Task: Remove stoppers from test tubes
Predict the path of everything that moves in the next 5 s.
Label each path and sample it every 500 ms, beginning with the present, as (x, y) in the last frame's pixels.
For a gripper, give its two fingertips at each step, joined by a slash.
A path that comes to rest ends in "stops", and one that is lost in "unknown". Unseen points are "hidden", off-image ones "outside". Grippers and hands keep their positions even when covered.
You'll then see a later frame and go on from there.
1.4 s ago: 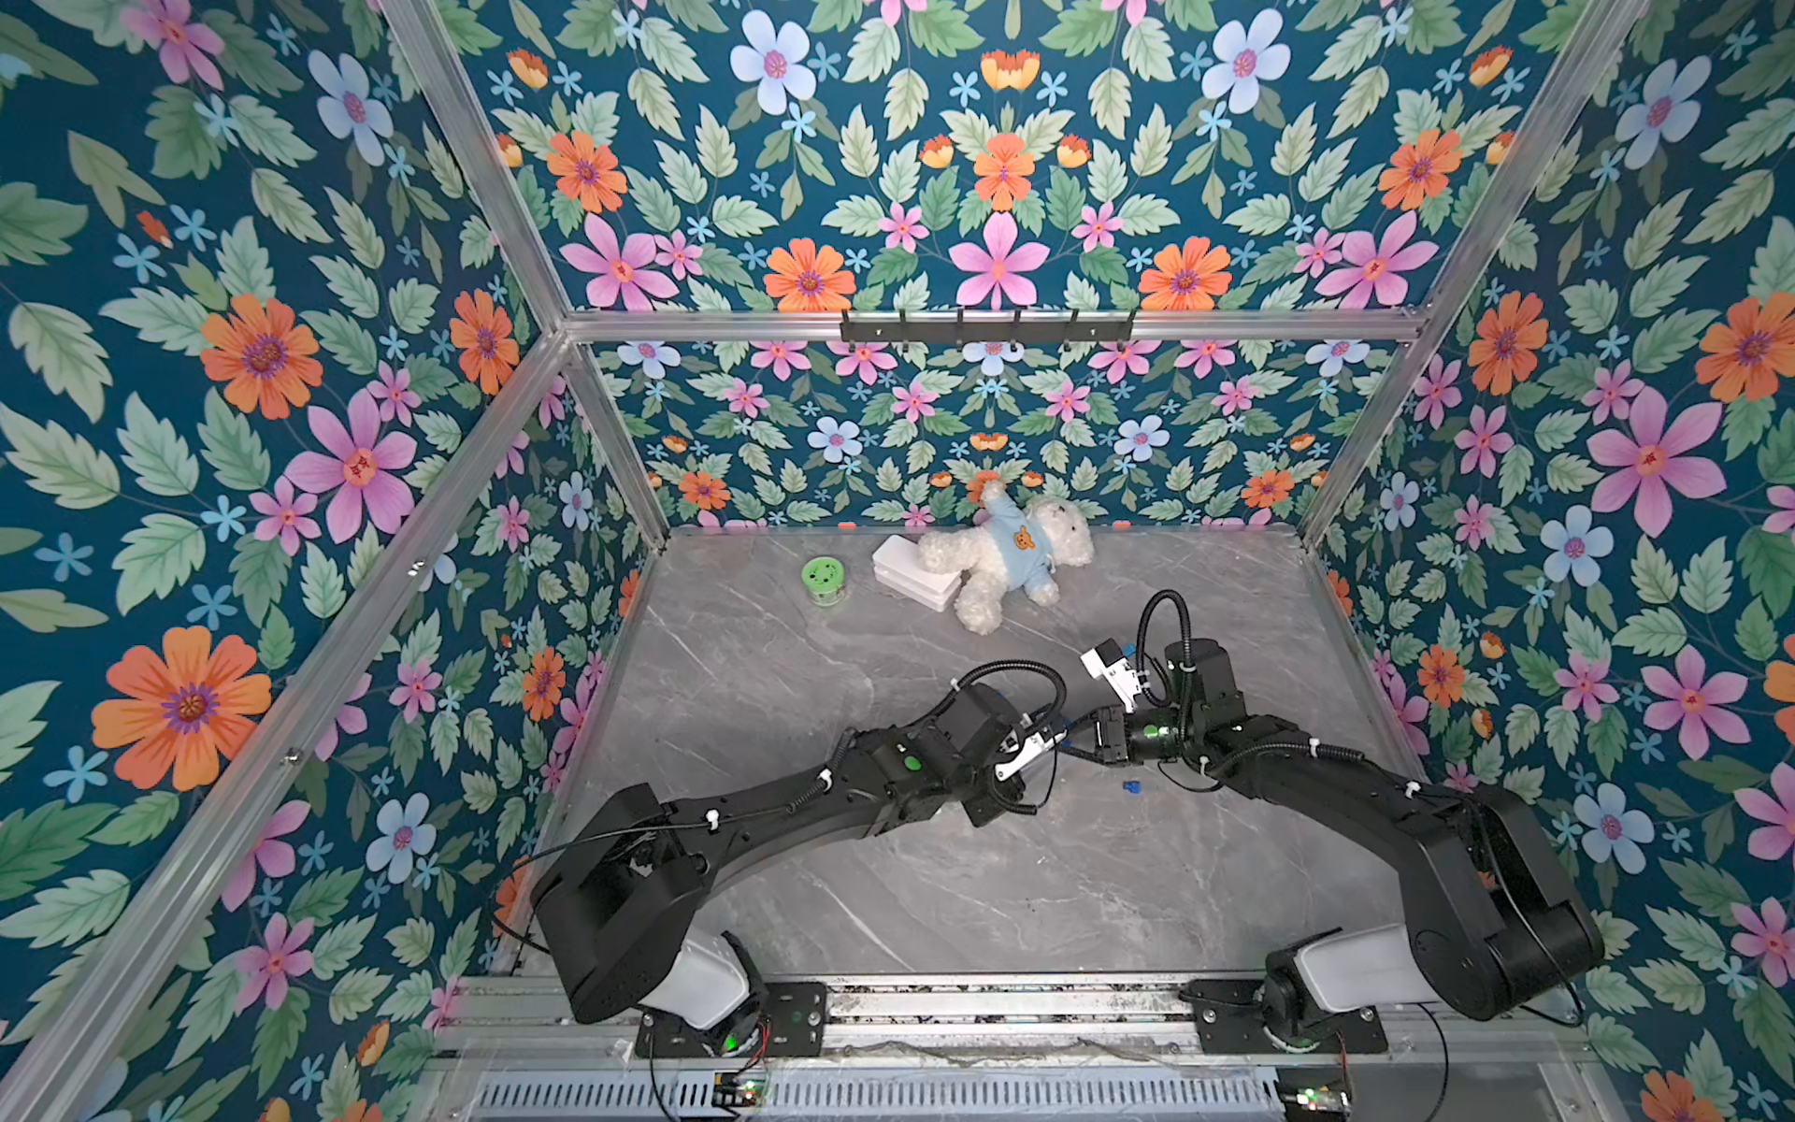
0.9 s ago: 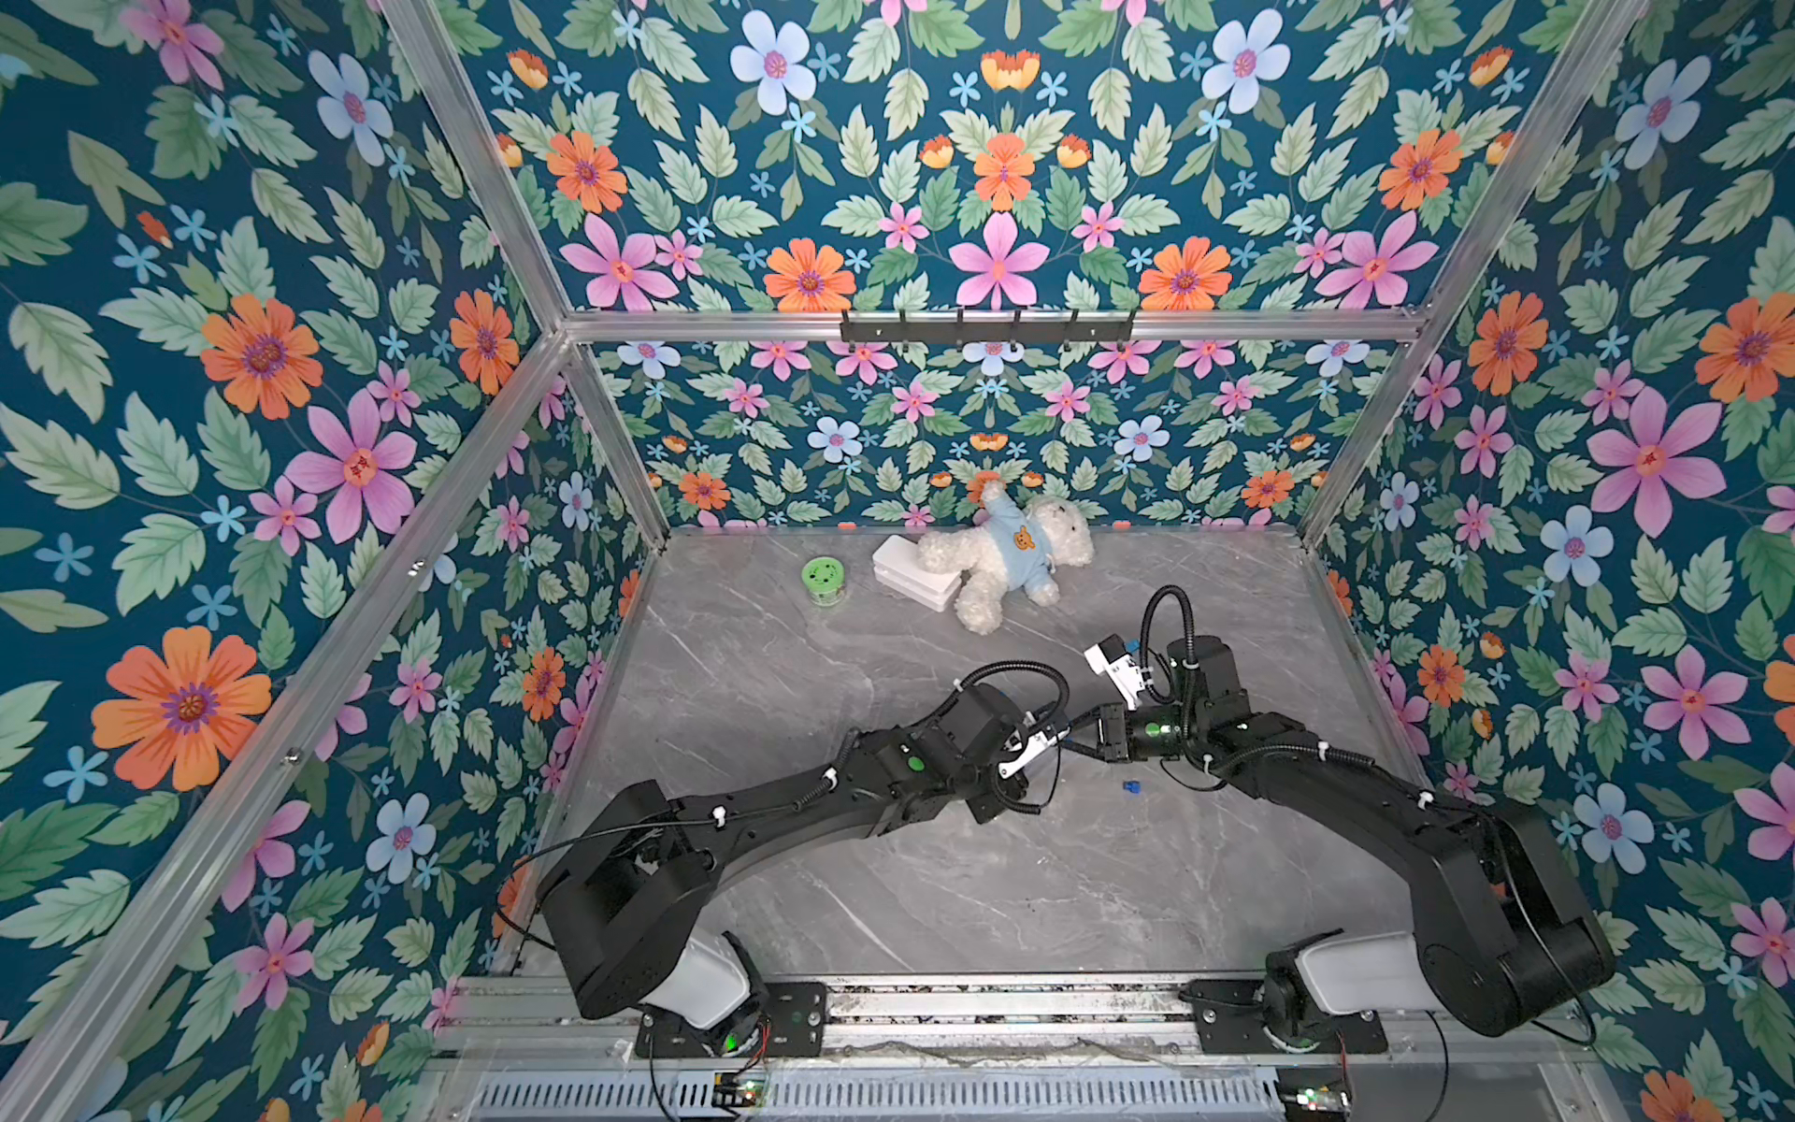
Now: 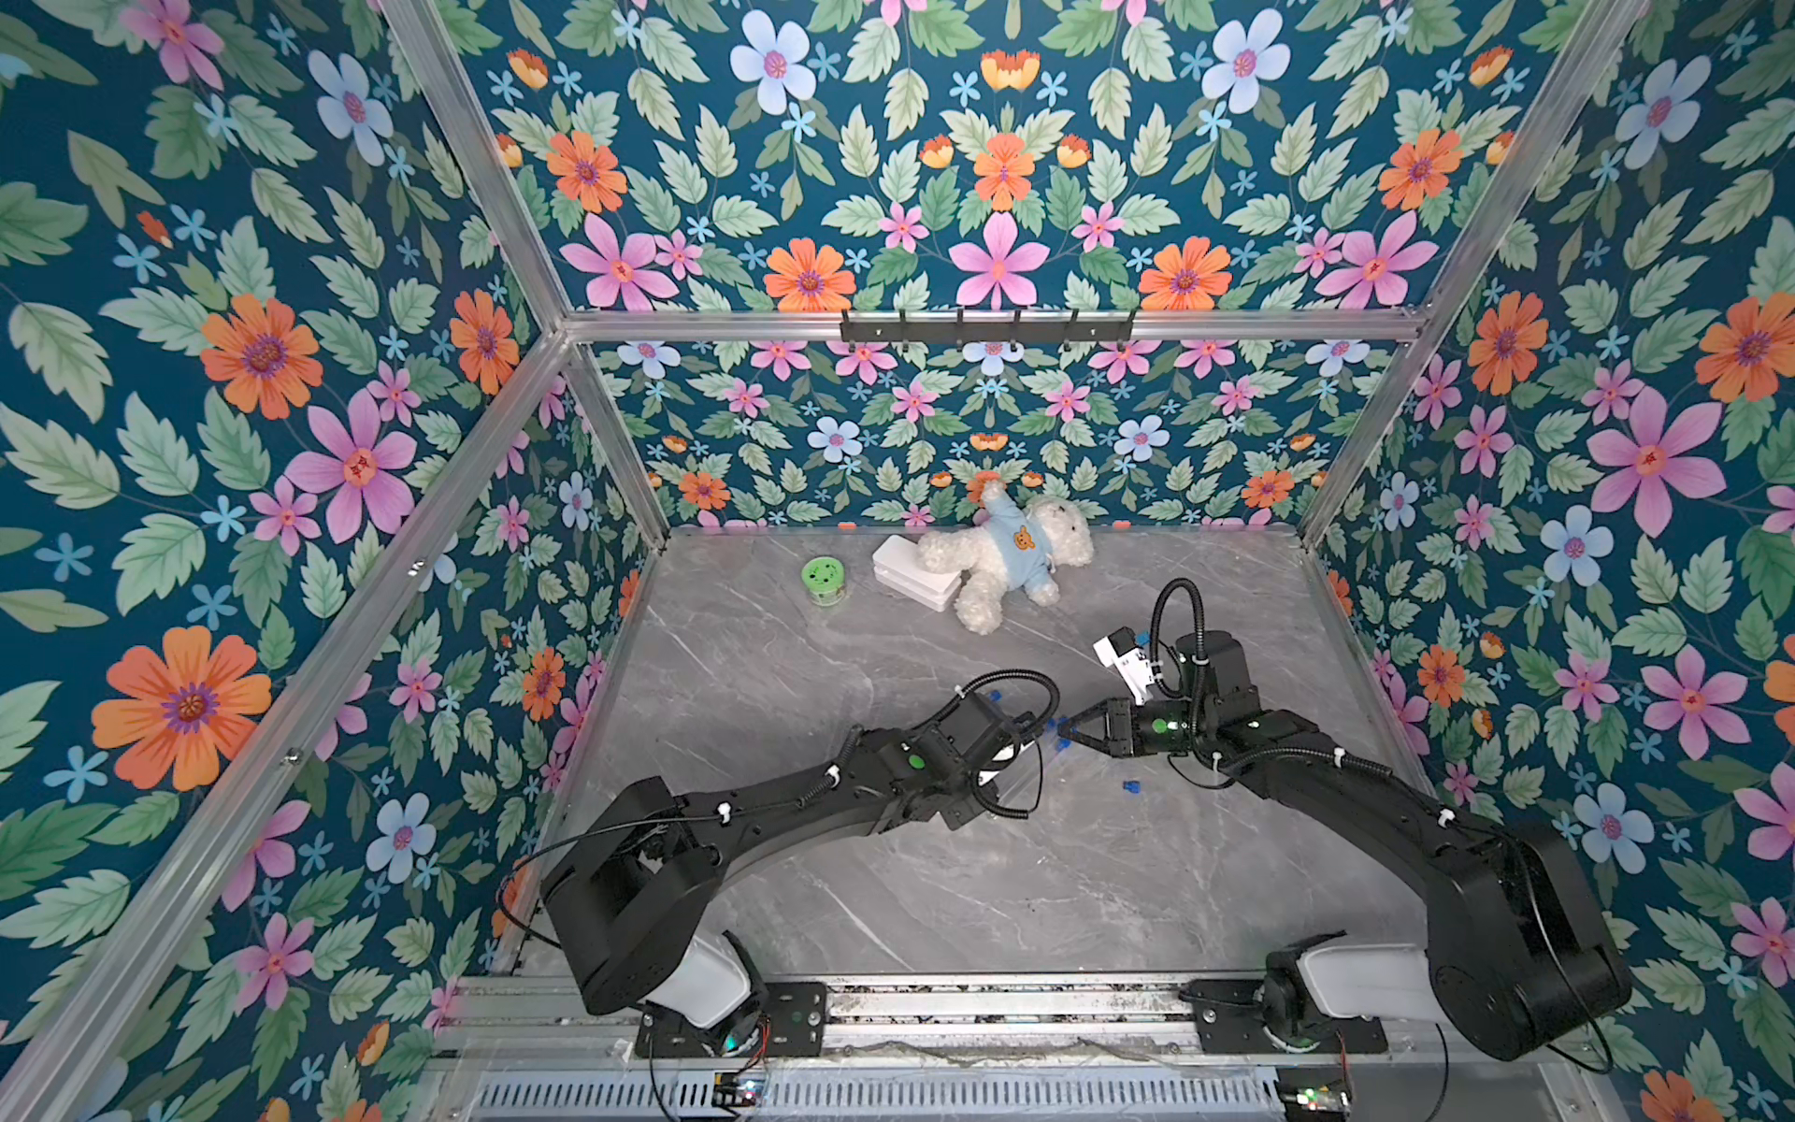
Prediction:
blue stopper: (1060, 726) hidden hidden hidden hidden hidden hidden hidden (1116, 729) hidden hidden
clear test tube: (1007, 752) (964, 749) (921, 746) (885, 744) stops
robot's left gripper: (972, 769)/(977, 777) (947, 735)/(953, 742) (913, 710)/(920, 715) (903, 715)/(910, 719) (900, 716)/(907, 720) (900, 722)/(907, 726) (899, 728)/(906, 732) (893, 732)/(908, 740) (912, 714)/(928, 724) (945, 713)/(960, 724) (945, 714)/(959, 725)
robot's right gripper: (1060, 728)/(1063, 728) (1097, 720)/(1102, 721) (1108, 723)/(1113, 725) (1110, 731)/(1115, 733) (1108, 731)/(1122, 737) (1107, 717)/(1136, 729) (1120, 708)/(1156, 720) (1126, 698)/(1163, 707) (1119, 700)/(1154, 709) (1096, 711)/(1126, 717) (1088, 711)/(1115, 717)

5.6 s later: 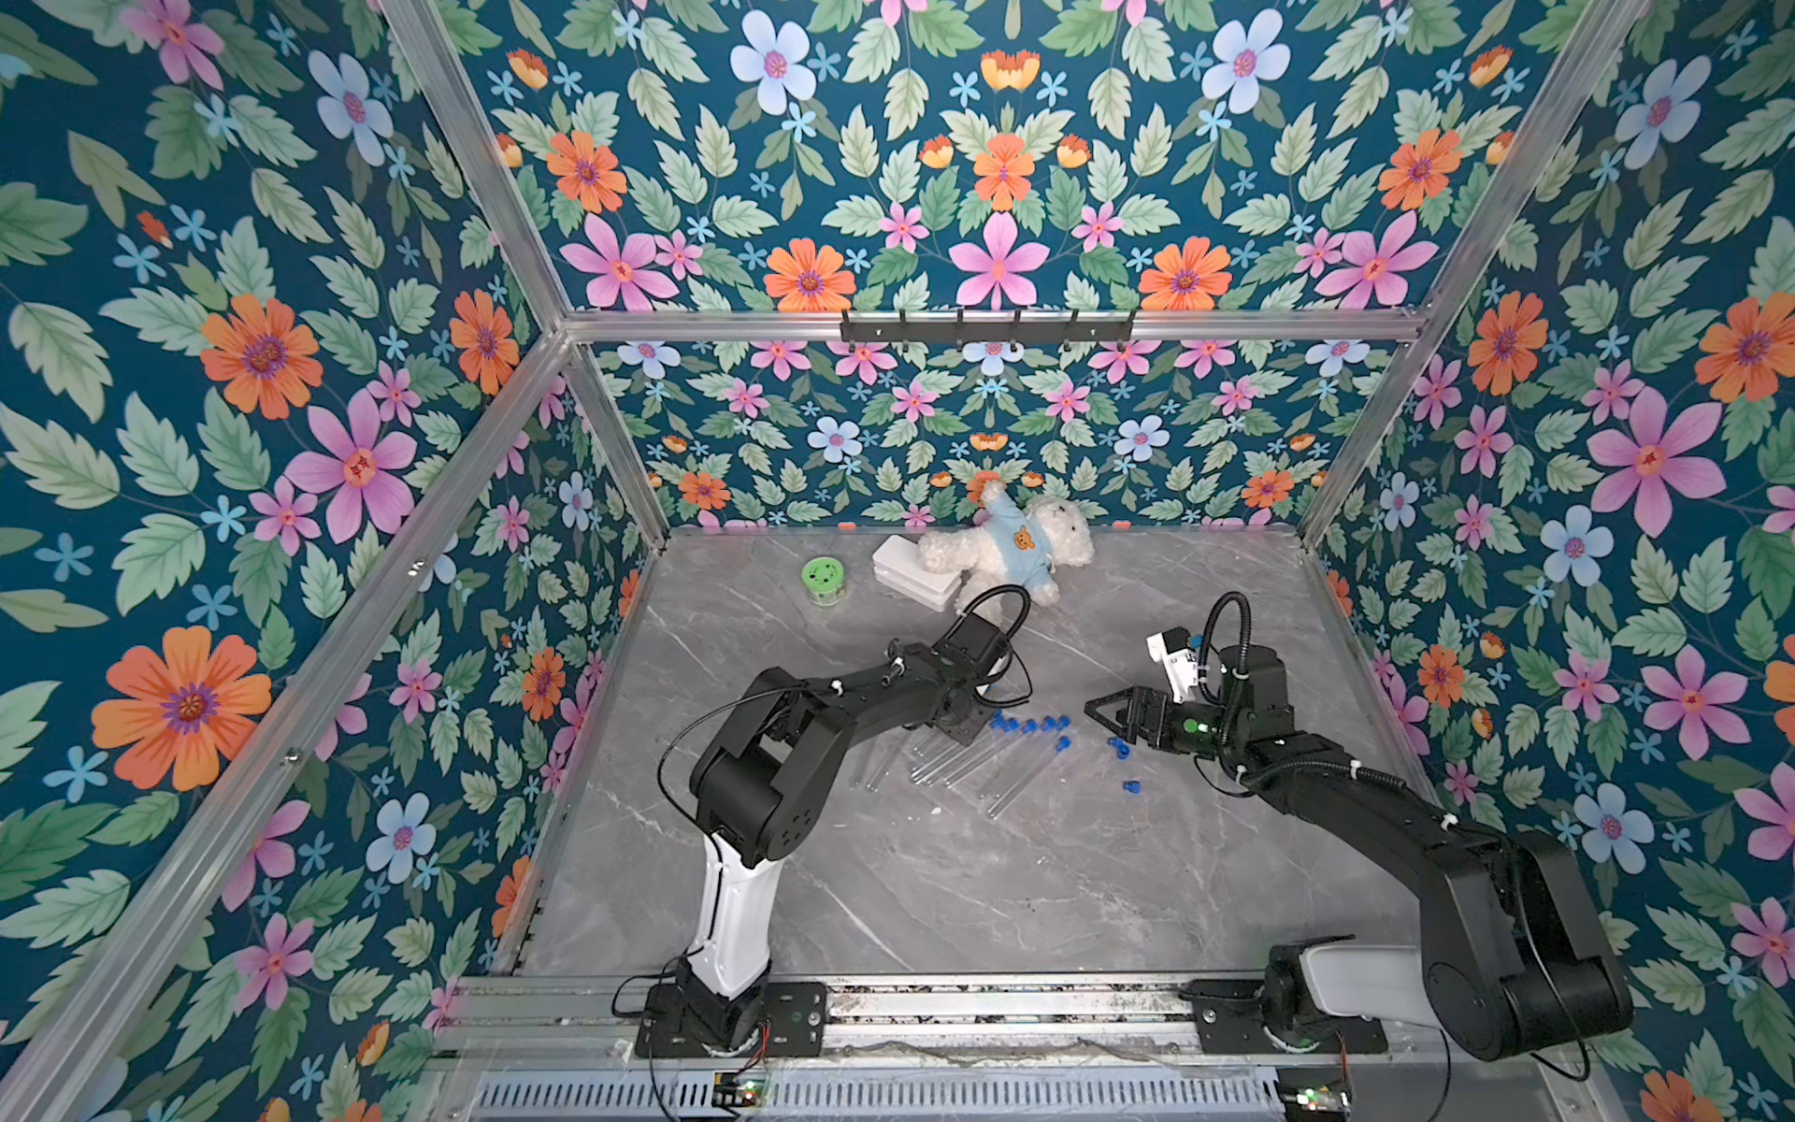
clear test tube: (954, 724) (954, 712) (1005, 734) (1024, 749) (1027, 749) (1027, 749) (1027, 749) (1030, 750) (1028, 753) (1014, 752) (992, 748)
robot's left gripper: (954, 711)/(963, 717) (953, 699)/(959, 703) (985, 747)/(990, 754) (1005, 759)/(1010, 767) (1011, 767)/(1016, 774) (1012, 767)/(1016, 775) (1011, 766)/(1016, 774) (1012, 763)/(1016, 771) (1016, 757)/(1021, 765) (992, 770)/(996, 777) (978, 754)/(983, 761)
robot's right gripper: (1087, 707)/(1115, 714) (1088, 706)/(1116, 714) (1056, 723)/(1075, 727) (1048, 738)/(1061, 741) (1047, 739)/(1054, 741) (1049, 739)/(1053, 740) (1050, 738)/(1052, 738) (1054, 736)/(1056, 736) (1064, 728)/(1066, 729) (1078, 714)/(1080, 715) (1105, 712)/(1109, 713)

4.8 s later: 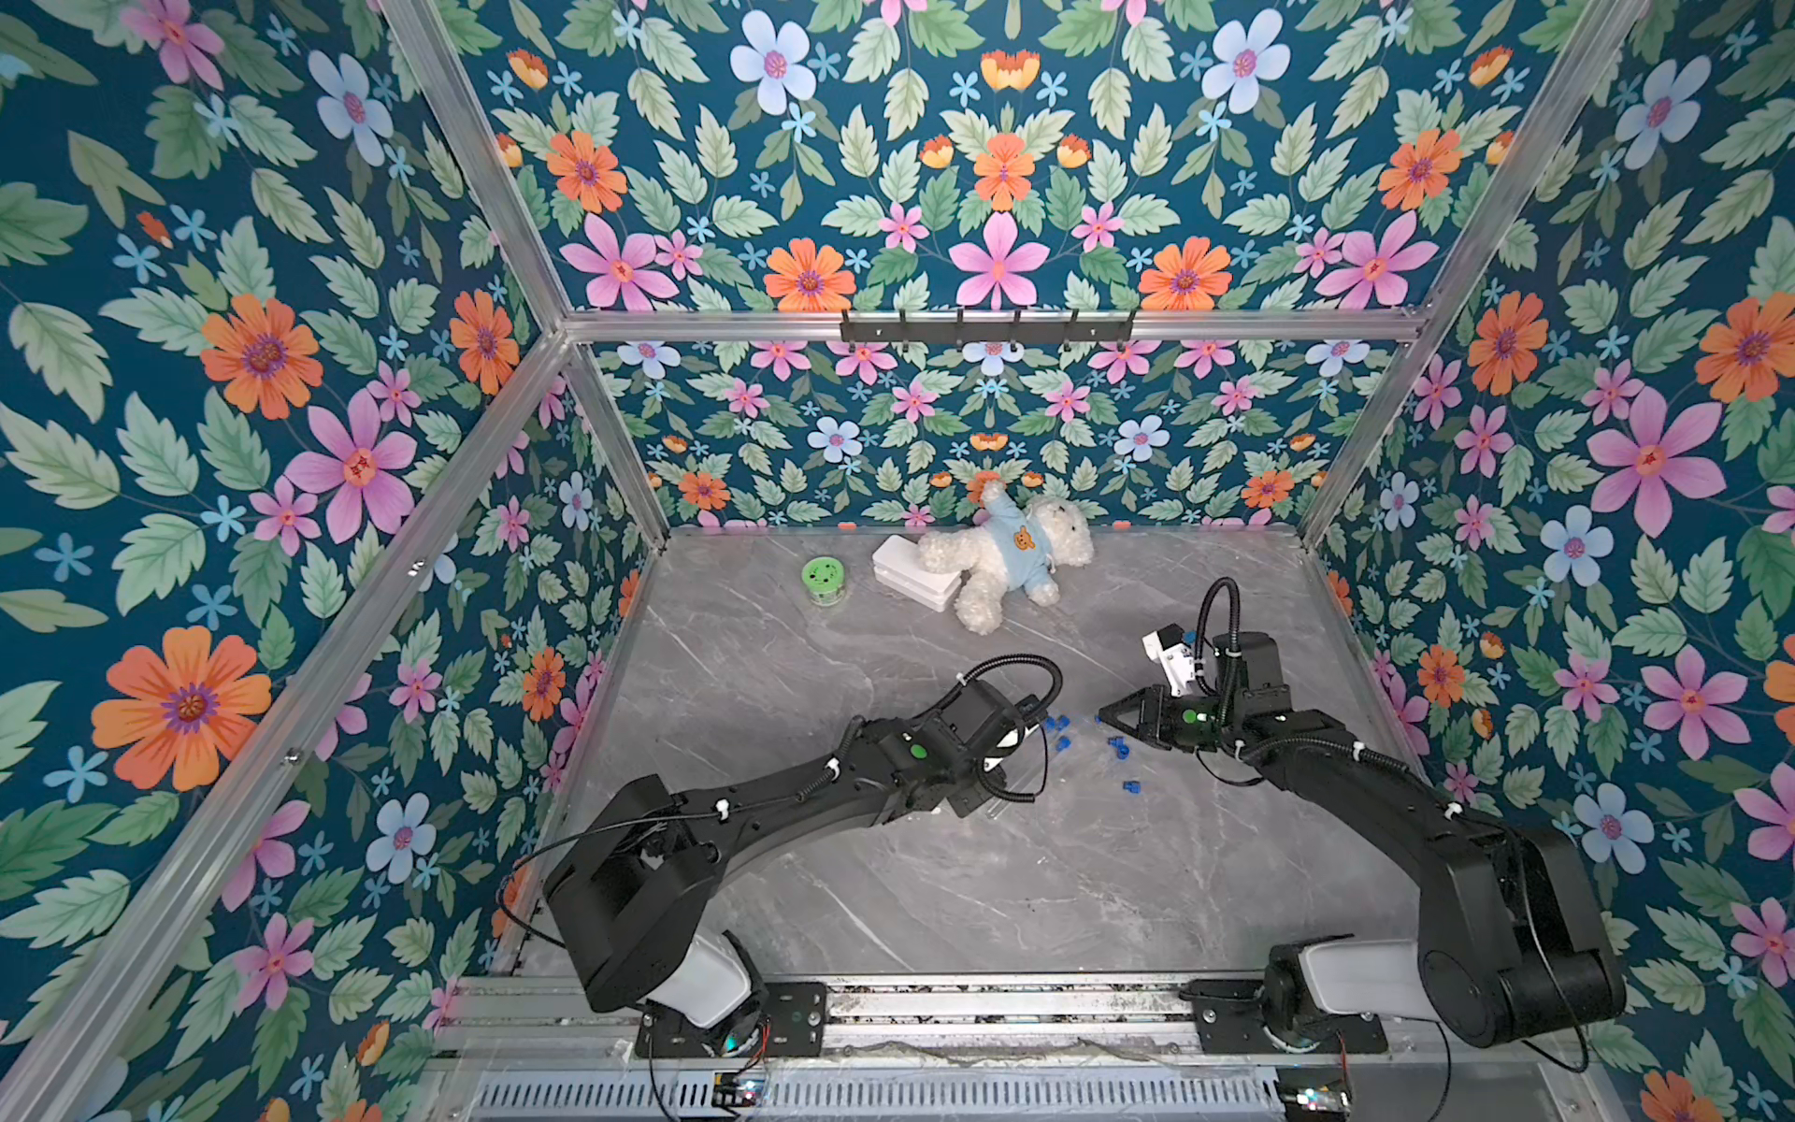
clear test tube: (1004, 749) (973, 746) (931, 757) (920, 760) (909, 763) stops
robot's left gripper: (982, 757)/(986, 764) (954, 745)/(959, 752) (936, 742)/(941, 747) (930, 740)/(935, 745) (929, 734)/(935, 739) (922, 735)/(928, 739) (920, 738)/(926, 742) (920, 731)/(933, 740) (939, 721)/(953, 733) stops
robot's right gripper: (1101, 713)/(1104, 714) (1108, 723)/(1112, 725) (1111, 724)/(1116, 726) (1110, 729)/(1119, 734) (1109, 717)/(1130, 727) (1115, 707)/(1146, 719) (1118, 700)/(1150, 711) (1115, 696)/(1149, 707) (1083, 722)/(1117, 729) stops

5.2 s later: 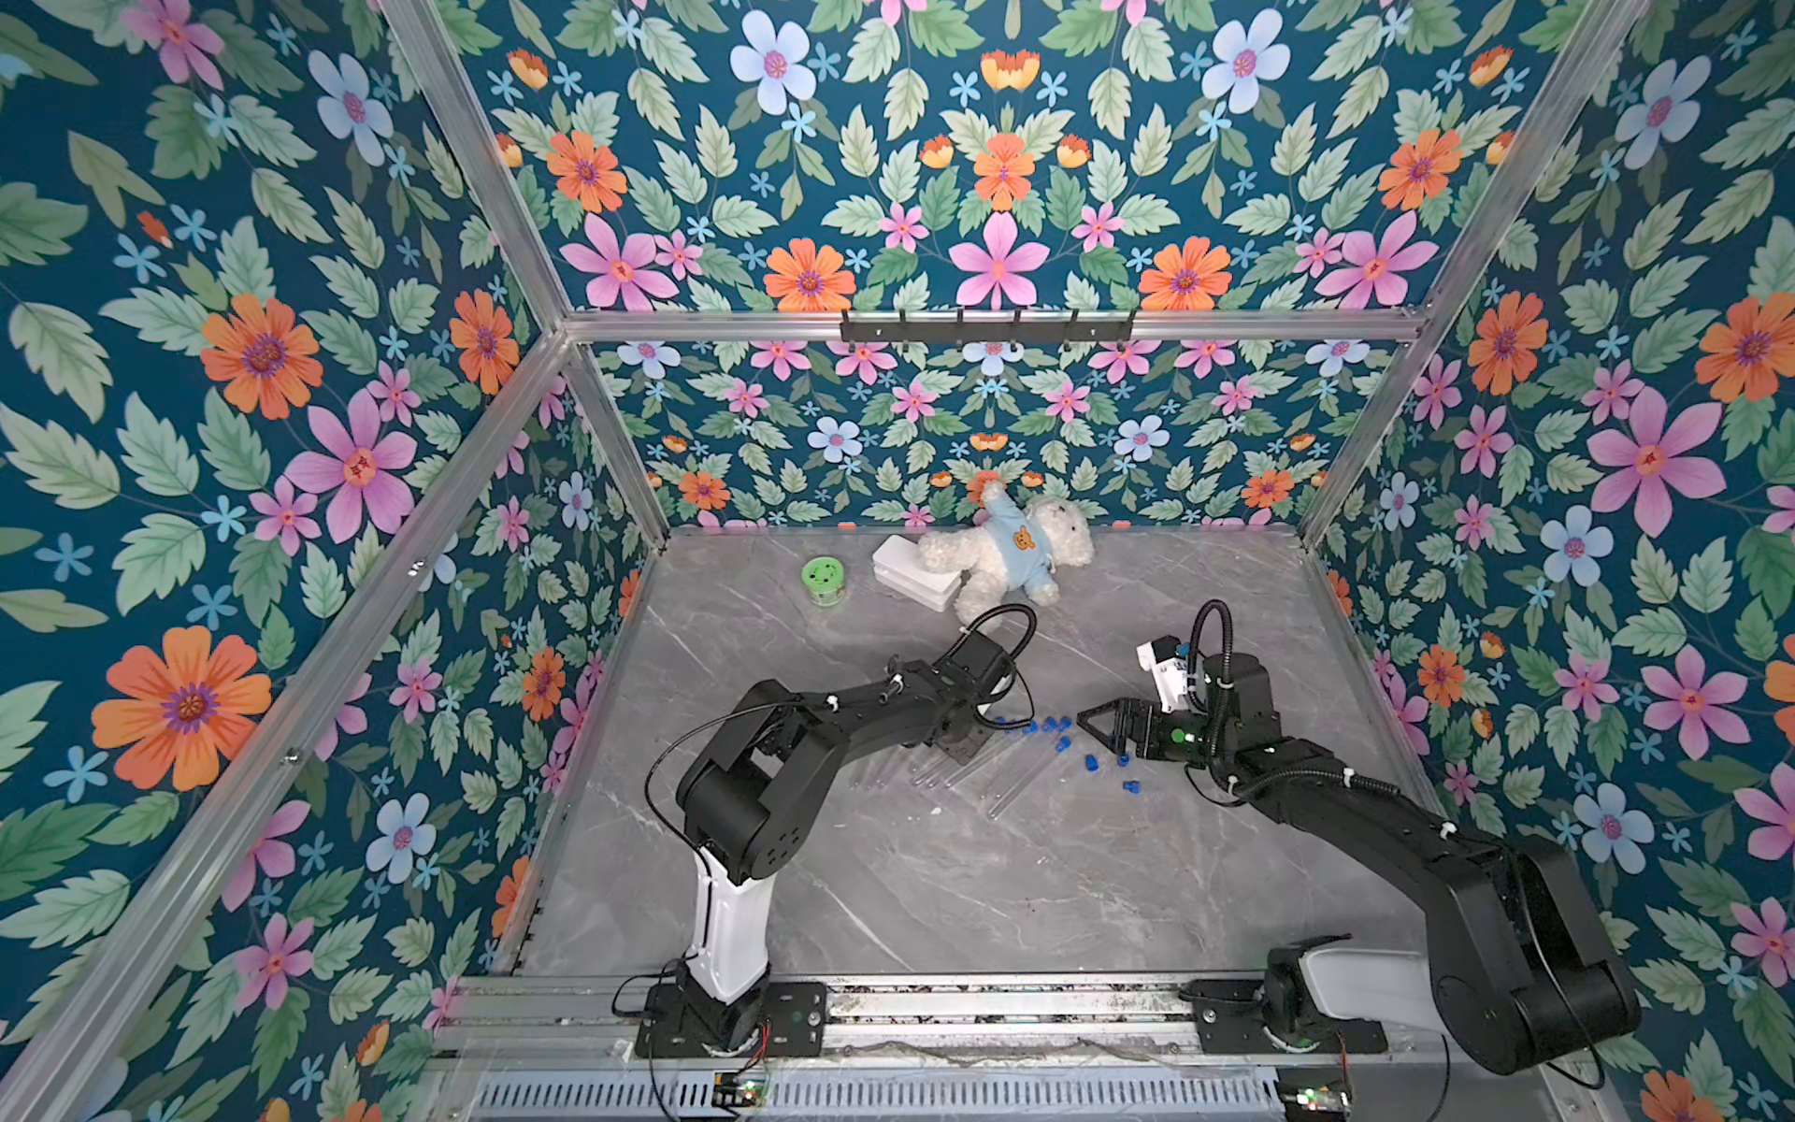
blue stopper: (990, 710) hidden (1034, 715) (1054, 724) (1052, 724) (1052, 725) (1052, 726) (1052, 726) (1056, 724) stops
clear test tube: (948, 743) (958, 740) (1003, 740) (1021, 749) stops
robot's left gripper: (955, 727)/(962, 734) (954, 720)/(959, 725) (984, 755)/(989, 761) (1004, 764)/(1008, 771) (1004, 764)/(1008, 771) (1004, 765)/(1008, 772) (1003, 765)/(1007, 772) (1003, 765)/(1007, 772) (1003, 761)/(1007, 768) (1008, 754)/(1012, 761) (987, 763)/(991, 770)
robot's right gripper: (1079, 718)/(1113, 722) (1083, 705)/(1117, 712) (1051, 720)/(1074, 724) (1042, 729)/(1056, 733) (1040, 732)/(1049, 735) (1036, 734)/(1042, 736) (1037, 736)/(1040, 737) (1037, 736)/(1039, 737) (1041, 731)/(1043, 732) (1050, 723)/(1051, 724) (1056, 717)/(1058, 718)

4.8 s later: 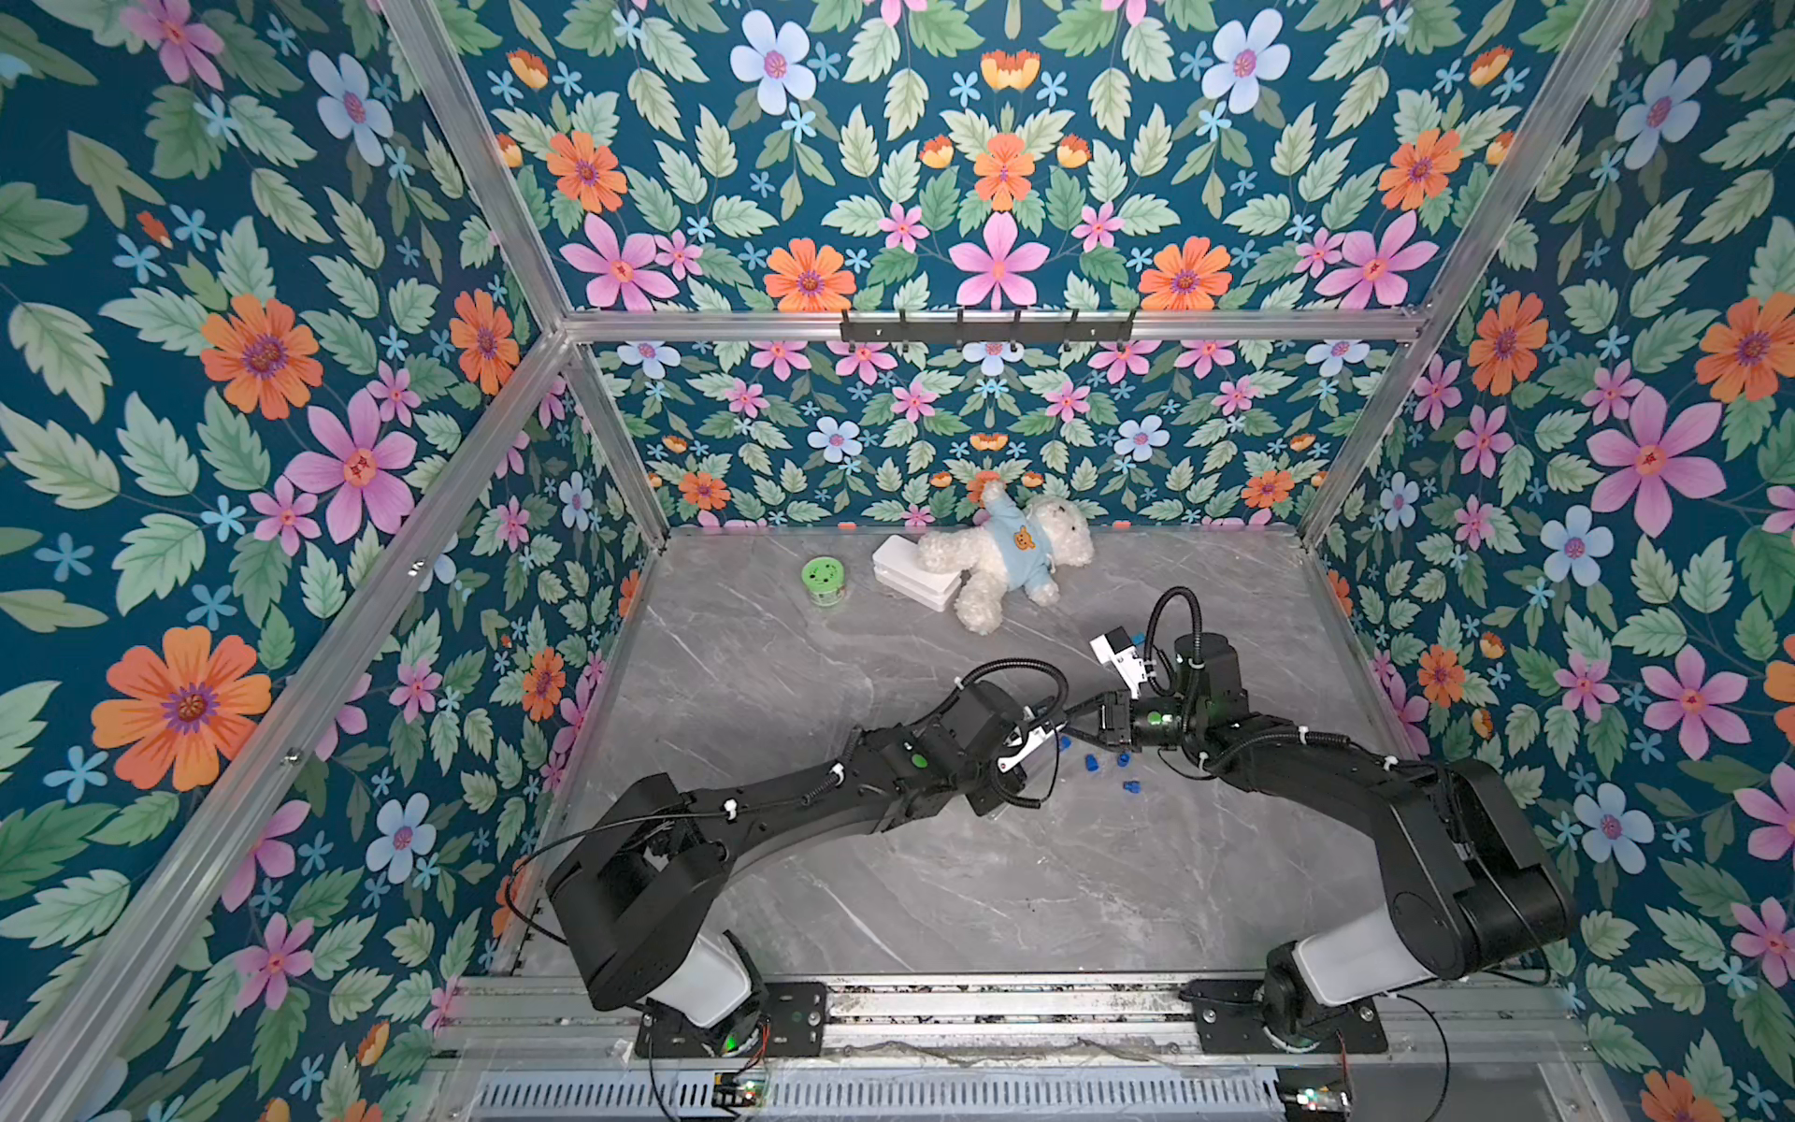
blue stopper: (1066, 721) (1069, 715) hidden hidden hidden hidden (1136, 760) (1139, 774) stops
clear test tube: (1027, 749) (1007, 749) (979, 743) (949, 755) (920, 766) stops
robot's left gripper: (1009, 753)/(1013, 760) (980, 760)/(985, 767) (957, 742)/(962, 747) (936, 743)/(941, 748) (927, 742)/(932, 747) (928, 743)/(933, 748) (931, 744)/(937, 749) (930, 743)/(938, 750) (930, 736)/(941, 746) (951, 741)/(963, 753) (957, 741)/(968, 753)
robot's right gripper: (1054, 720)/(1056, 721) (1069, 713)/(1072, 714) (1095, 715)/(1100, 717) (1101, 728)/(1107, 730) (1101, 728)/(1112, 730) (1094, 716)/(1116, 720) (1099, 707)/(1123, 710) (1106, 697)/(1131, 699) (1106, 695)/(1132, 697) (1098, 713)/(1134, 719) (1098, 706)/(1130, 715)

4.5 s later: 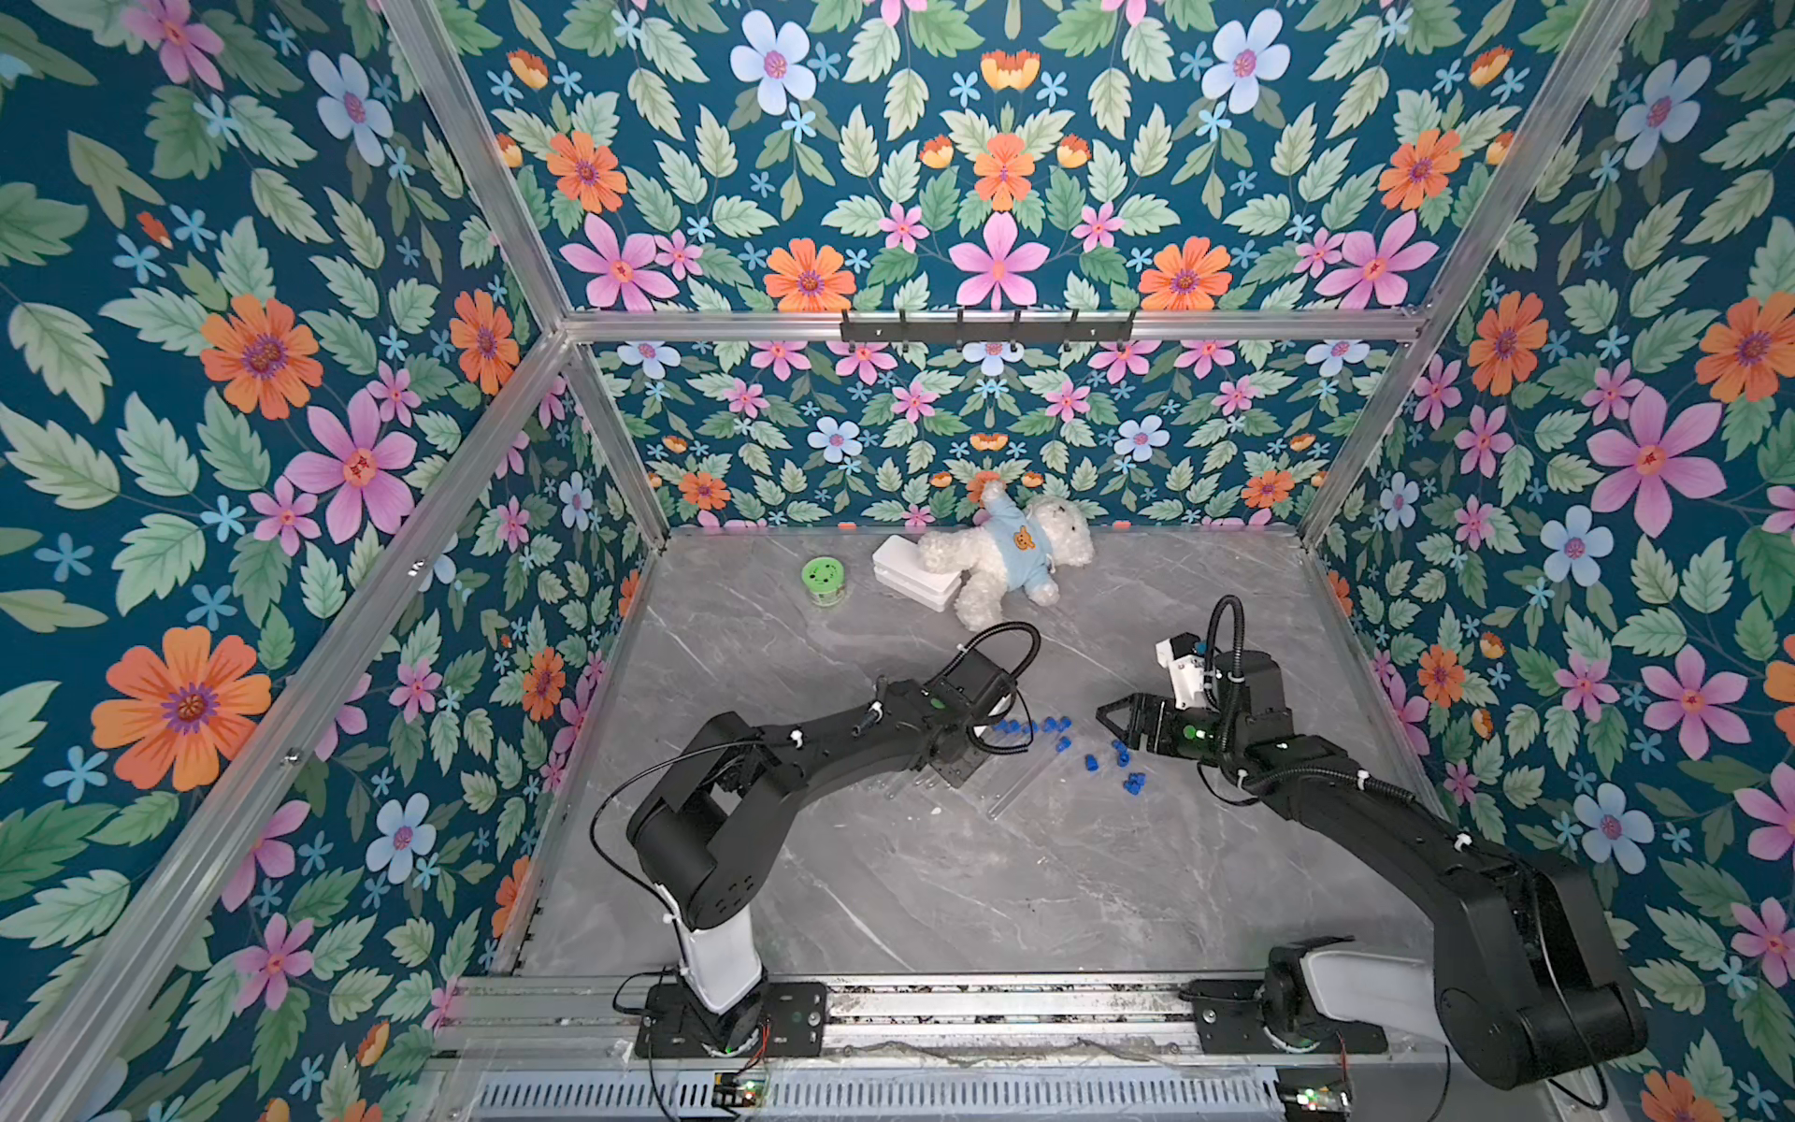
clear test tube: (956, 755) (957, 754) (958, 753) (963, 746) (979, 721) (989, 729) (999, 738) stops
robot's left gripper: (951, 741)/(963, 753) (957, 741)/(968, 753) (962, 742)/(971, 752) (965, 739)/(971, 745) (968, 735)/(974, 741) (970, 746)/(976, 752) (981, 754)/(986, 760) stops
robot's right gripper: (1098, 713)/(1134, 719) (1098, 706)/(1130, 715) (1096, 705)/(1127, 714) (1095, 704)/(1127, 713) (1061, 702)/(1085, 707) (1026, 706)/(1042, 708) (1021, 714)/(1032, 716) (1014, 722)/(1023, 724) stops

